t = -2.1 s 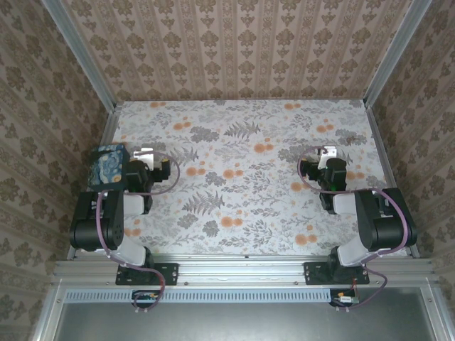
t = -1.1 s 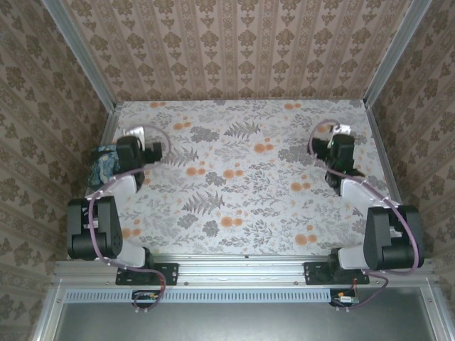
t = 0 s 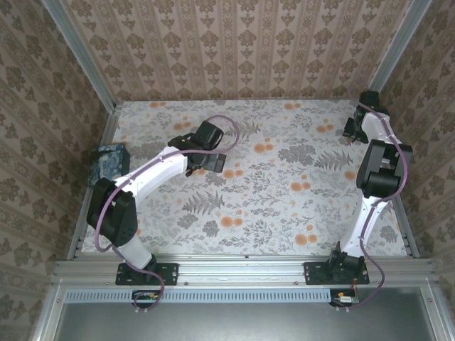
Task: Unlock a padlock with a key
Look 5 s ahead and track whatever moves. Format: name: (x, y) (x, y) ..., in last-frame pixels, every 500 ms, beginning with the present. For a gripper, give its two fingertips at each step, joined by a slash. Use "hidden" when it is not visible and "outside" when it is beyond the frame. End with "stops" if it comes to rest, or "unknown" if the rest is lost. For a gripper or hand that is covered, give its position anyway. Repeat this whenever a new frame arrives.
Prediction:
robot's left gripper: (193, 154)/(218, 160) (196, 155)/(221, 161) (192, 152)/(218, 157) (192, 151)/(217, 156) (191, 150)/(216, 155) (191, 150)/(216, 155) (190, 148)/(215, 153) (186, 148)/(212, 153) (184, 151)/(210, 156) (188, 148)/(214, 154) (189, 149)/(214, 154)
robot's right gripper: (352, 133)/(362, 136) (352, 119)/(364, 124) (360, 126)/(372, 127) (353, 117)/(364, 118) (341, 131)/(352, 133) (352, 132)/(361, 134) (300, 105)/(311, 108) (308, 108)/(319, 112) (307, 108)/(320, 110) (345, 114)/(358, 117) (349, 132)/(360, 134)

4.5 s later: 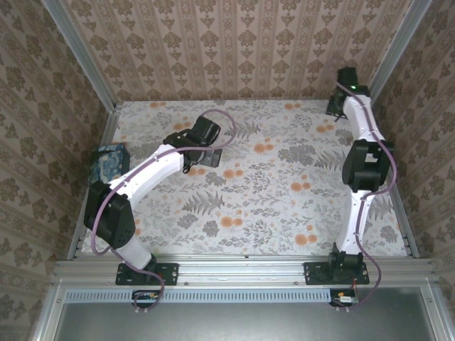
robot's left gripper: (188, 148)/(214, 154) (188, 149)/(214, 155) (188, 149)/(213, 154) (192, 148)/(217, 153) (198, 146)/(223, 152) (205, 142)/(230, 148) (212, 143)/(235, 150) (214, 140)/(237, 148) (212, 139)/(236, 147) stops
robot's right gripper: (336, 109)/(349, 112) (352, 132)/(363, 134) (350, 130)/(358, 132) (368, 143)/(379, 149) (356, 142)/(364, 148) (372, 124)/(386, 129) (363, 115)/(373, 115) (336, 130)/(342, 129) (355, 120)/(366, 121) (346, 131)/(356, 132) (346, 135)/(355, 135)

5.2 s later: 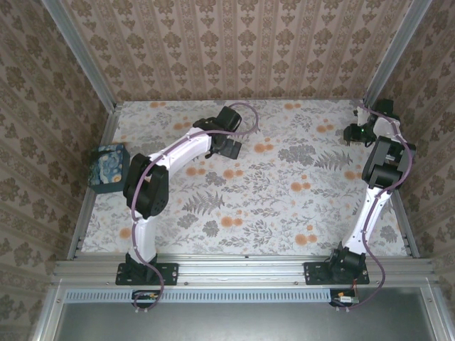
small metal keys: (350, 140) (350, 141) (350, 142) (350, 142) (320, 143) (281, 144) (260, 153) (256, 154) hidden hidden hidden
blue Starry Night box: (109, 168) (109, 168) (109, 168) (109, 168) (109, 168) (109, 168) (109, 168) (109, 168) (109, 168) (109, 168) (118, 164)
robot's left gripper: (210, 141)/(233, 149) (209, 143)/(232, 151) (208, 146)/(231, 153) (206, 145)/(229, 152) (200, 146)/(224, 152) (189, 148)/(216, 153) (181, 152)/(208, 156) (169, 153)/(197, 154) (103, 164)/(128, 151) (77, 177)/(94, 157) (90, 165)/(106, 150)
robot's right gripper: (347, 135)/(355, 135) (349, 135)/(353, 136) (349, 138)/(350, 138) (352, 136)/(353, 136) (331, 123)/(331, 123) (279, 132)/(280, 131) (252, 140)/(264, 138) (255, 136)/(275, 133) (243, 145)/(262, 141) (230, 156)/(249, 150) (229, 157)/(248, 151)

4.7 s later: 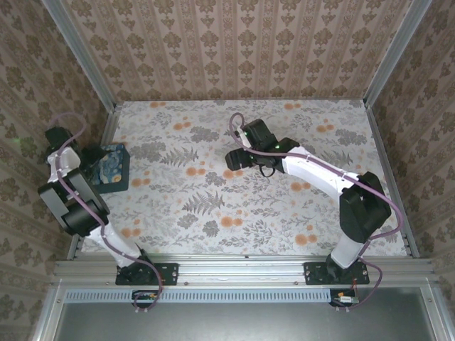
blue Starry Night box: (109, 168) (124, 161) (179, 157) (204, 157) (207, 157) (208, 157) (204, 162) (203, 163) (203, 163) stops
robot's left gripper: (82, 173)/(99, 154) (107, 153)/(125, 143) (171, 135)/(189, 137) (197, 131)/(217, 137) (177, 174)/(198, 167) (187, 159)/(202, 147) (197, 133)/(211, 123) (175, 152)/(193, 142) (187, 158)/(203, 147) (197, 141)/(212, 132) (168, 142)/(185, 132)
robot's right gripper: (229, 157)/(248, 151) (230, 158)/(248, 152) (240, 160)/(259, 154) (238, 154)/(256, 149) (220, 144)/(236, 140) (219, 158)/(231, 155) (184, 185)/(196, 178) (215, 154)/(228, 149) (207, 179)/(219, 173) (183, 183)/(195, 176) (206, 156)/(219, 150)

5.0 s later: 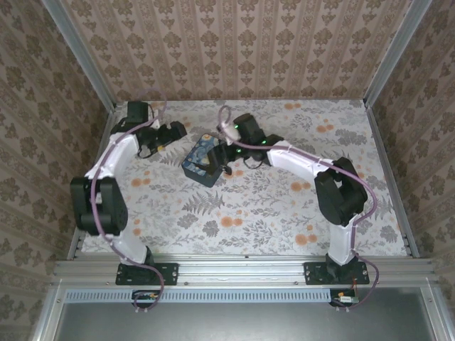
small metal keys: hidden (256, 154) (256, 154) hidden hidden hidden (256, 154) (255, 156) (247, 154) (240, 155) (236, 160)
small black padlock: (227, 170) (227, 170) (225, 171) (214, 178) stops
robot's left gripper: (167, 143)/(185, 132) (187, 179)/(205, 169) (187, 167)/(204, 156) (182, 159)/(199, 147) (178, 154)/(195, 144) (166, 162)/(187, 153) (164, 160)/(185, 152) (168, 162)/(188, 156) (207, 169)/(224, 165) (220, 162)/(227, 143) (233, 167)/(235, 146)
robot's right gripper: (207, 155)/(220, 149) (218, 137)/(231, 133) (219, 153)/(231, 150) (217, 164)/(229, 160) (224, 151)/(237, 148) (245, 143)/(256, 143) (248, 149)/(255, 148) (252, 151)/(252, 150) (248, 146)/(249, 146) (243, 155)/(243, 155) (227, 156)/(228, 157)

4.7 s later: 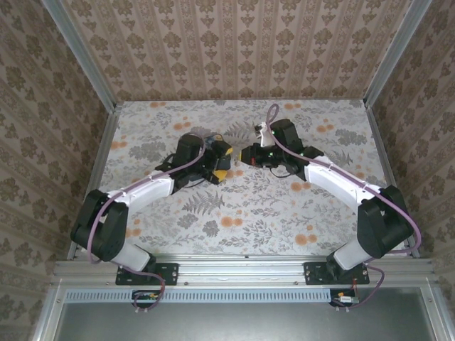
small metal keys: (238, 158) (235, 161) (231, 164) (229, 166) (229, 167) (229, 166) (231, 164) stops
robot's left gripper: (227, 169)/(232, 148) (234, 164)/(235, 144) (229, 164)/(230, 154) (229, 159)/(229, 155) (226, 158)/(226, 158) (231, 150)/(231, 150) (236, 153)/(236, 153) (239, 151)/(239, 151) (240, 151)/(240, 150) (239, 152)/(241, 149) (227, 156)/(230, 152)
robot's right gripper: (238, 155)/(238, 155) (225, 159)/(226, 159) (228, 162)/(228, 162) (228, 164)/(229, 165) (228, 164)/(229, 164) (234, 163)/(241, 164) (233, 159)/(238, 160) (232, 160)/(236, 160) (233, 158)/(235, 158) (234, 157)/(235, 157) (237, 161)/(237, 161)

